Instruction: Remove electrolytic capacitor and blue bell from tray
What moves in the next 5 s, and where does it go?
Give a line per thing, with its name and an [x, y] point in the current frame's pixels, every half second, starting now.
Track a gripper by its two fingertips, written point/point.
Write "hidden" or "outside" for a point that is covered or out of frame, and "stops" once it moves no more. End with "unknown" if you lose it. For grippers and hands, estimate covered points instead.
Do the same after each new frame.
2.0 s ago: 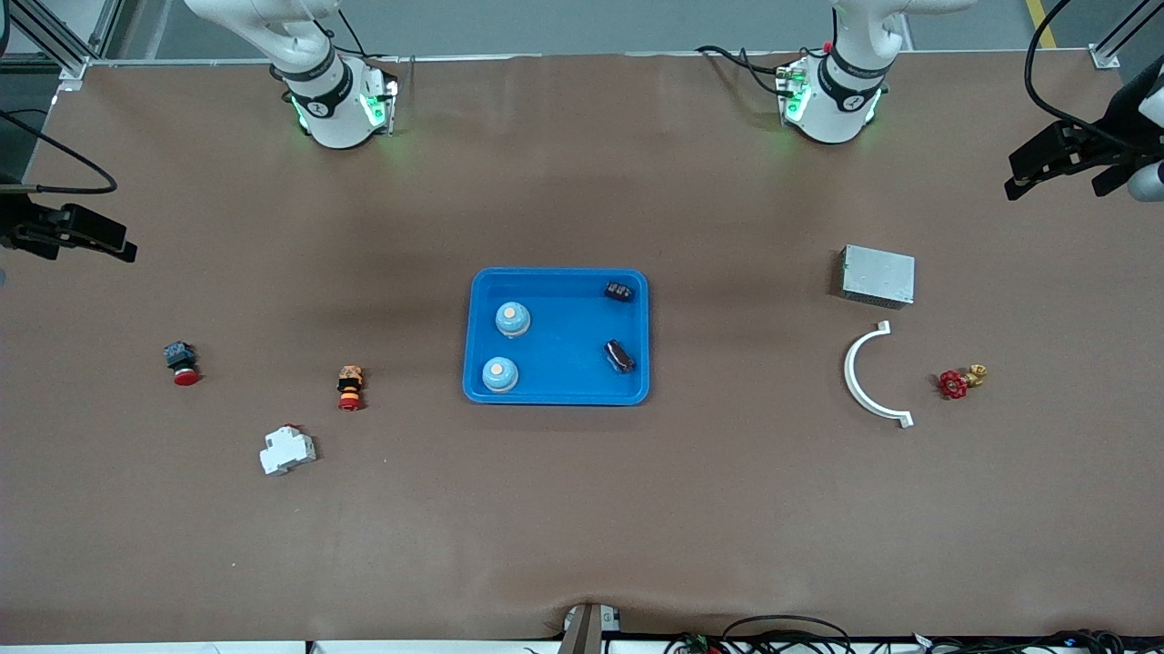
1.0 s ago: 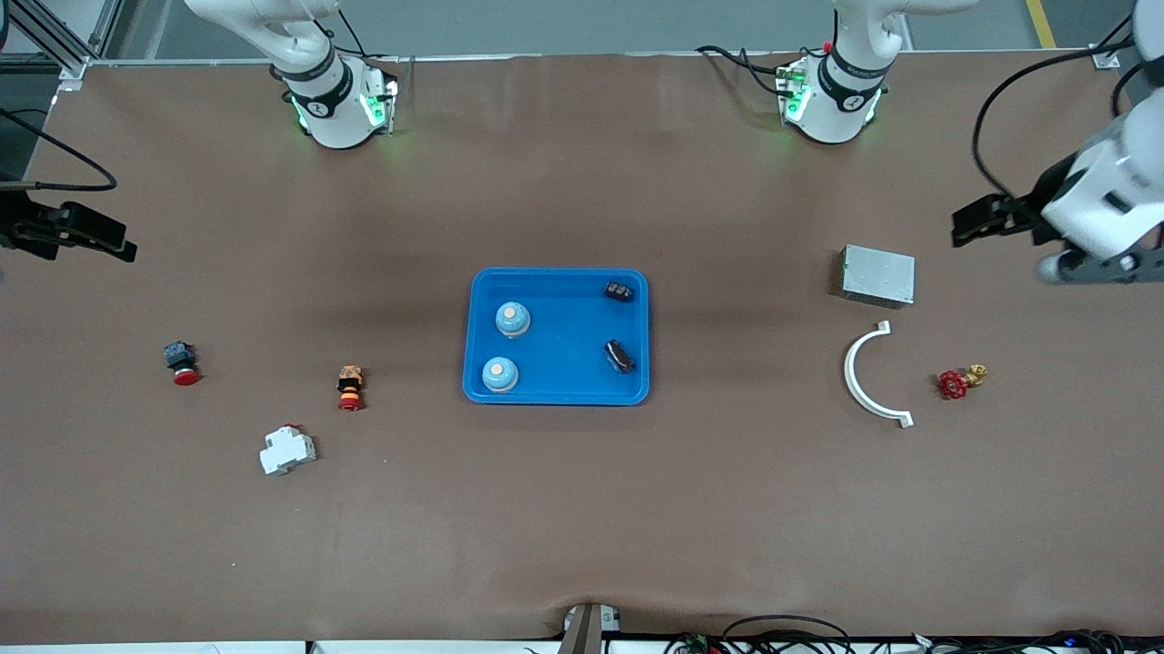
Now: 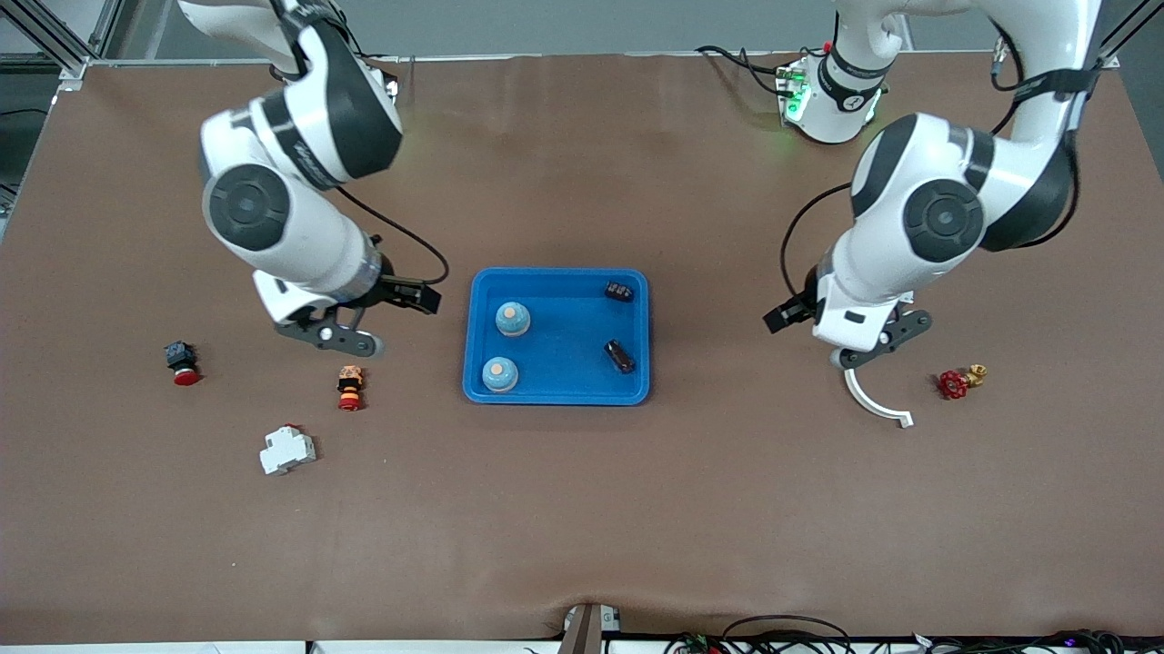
light blue bell: [513, 320] [513, 320] [513, 320] [513, 320] [513, 320] hidden hidden hidden [306, 318] [200, 371] [185, 418]
robot's left gripper: [777, 323]/[823, 299] [715, 340]/[752, 309] [692, 336]/[725, 304] [682, 341]/[713, 310] [673, 343]/[701, 313] [650, 353]/[672, 321] [614, 366]/[632, 334] [606, 365]/[618, 344] [606, 363]/[612, 351] [663, 350]/[671, 336] [759, 352]/[766, 338]
robot's right gripper: [370, 291]/[427, 306] [429, 297]/[482, 309] [468, 310]/[517, 317] [483, 312]/[530, 319] [485, 318]/[531, 325] [487, 321]/[532, 328] [503, 318]/[533, 321] [495, 307]/[527, 311] [326, 307]/[366, 304] [158, 379]/[196, 364] [167, 429]/[201, 412]

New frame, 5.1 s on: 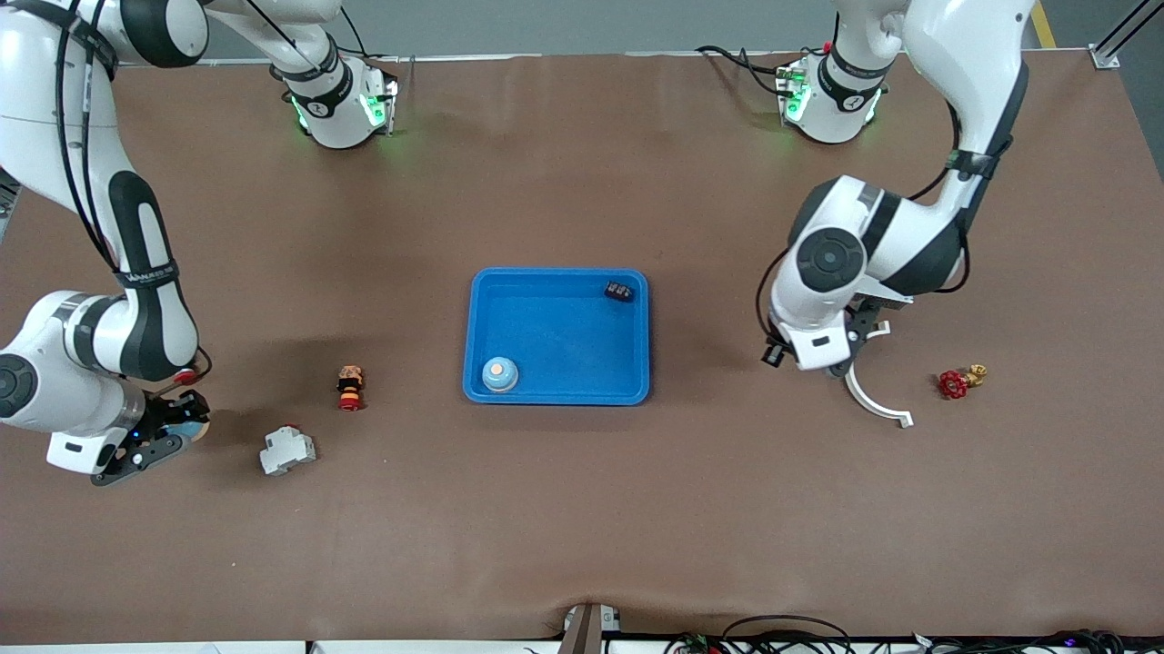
light blue bell: [187, 427] [209, 438] [213, 441] [213, 441] hidden [213, 441] stops
robot's left gripper: [775, 349]/[782, 335] [794, 347]/[801, 334] [808, 353]/[814, 340] [805, 373]/[825, 332] [758, 385]/[773, 341] [678, 377]/[688, 331] [629, 370]/[637, 324] [608, 323]/[621, 281] [609, 315]/[621, 276] [610, 317]/[623, 280] [613, 314]/[621, 291]
robot's right gripper: [168, 435]/[202, 418] [189, 446]/[221, 430] [195, 452]/[226, 437] [185, 445]/[232, 422] [268, 393]/[322, 394] [399, 381]/[451, 395] [440, 397]/[489, 409] [468, 378]/[516, 387] [471, 367]/[518, 375] stops

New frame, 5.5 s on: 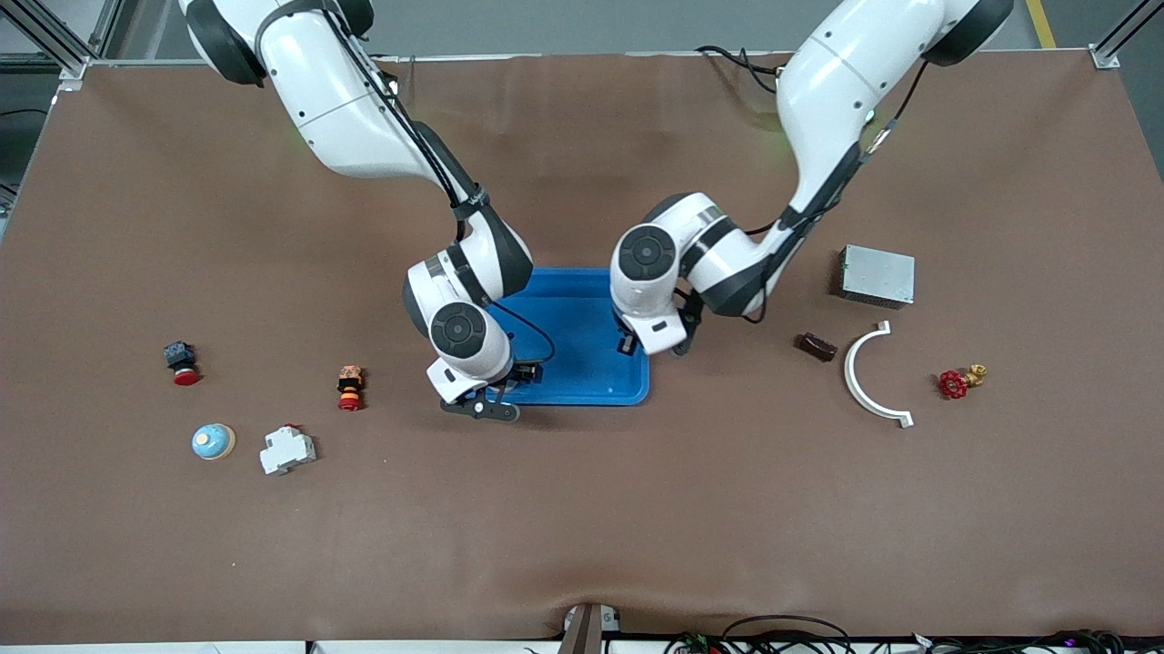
light blue bell: hidden hidden hidden [250, 368] [244, 371] [279, 365] [294, 360] stops
robot's left gripper: [631, 339]/[637, 323] [704, 345]/[714, 329] [839, 375]/[851, 359] [924, 382]/[938, 368] [928, 382]/[942, 370] [907, 384]/[921, 372] [897, 400]/[909, 388] [898, 416]/[930, 385] [932, 418]/[974, 385] [970, 421]/[1024, 394] [992, 393]/[1056, 371]
robot's right gripper: [484, 371]/[528, 377] [491, 373]/[523, 377] [395, 348]/[434, 347] [196, 370]/[236, 357] [231, 377]/[263, 363] [272, 366]/[301, 353] [281, 365]/[310, 352] [284, 366]/[313, 353] [274, 365]/[316, 347] [278, 338]/[329, 333] [122, 286]/[190, 288]

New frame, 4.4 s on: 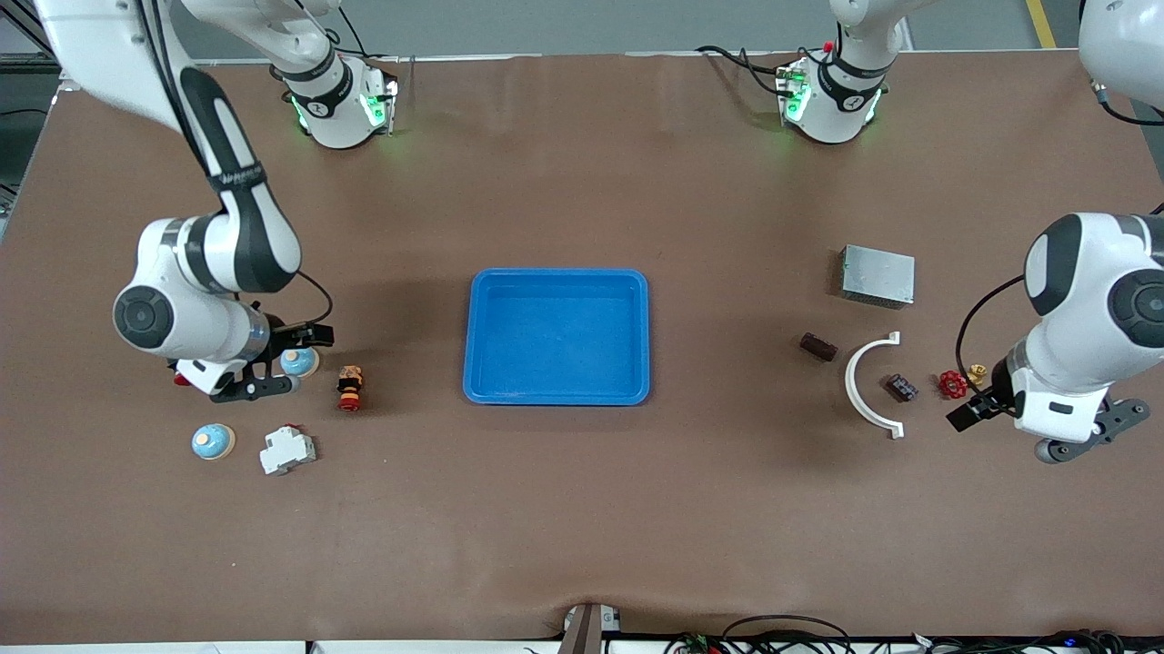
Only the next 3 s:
robot's left gripper: [961, 422]/[1012, 393] [992, 403]/[1055, 382] [1022, 356]/[1096, 338] [1034, 315]/[1110, 297] [1017, 272]/[1094, 260] [995, 254]/[1074, 247] [1000, 240]/[1081, 233]
robot's right gripper: [280, 347]/[328, 340] [163, 298]/[227, 298] [75, 288]/[148, 293] [56, 288]/[130, 295] [28, 281]/[100, 291] [29, 280]/[102, 290] [17, 273]/[92, 282]

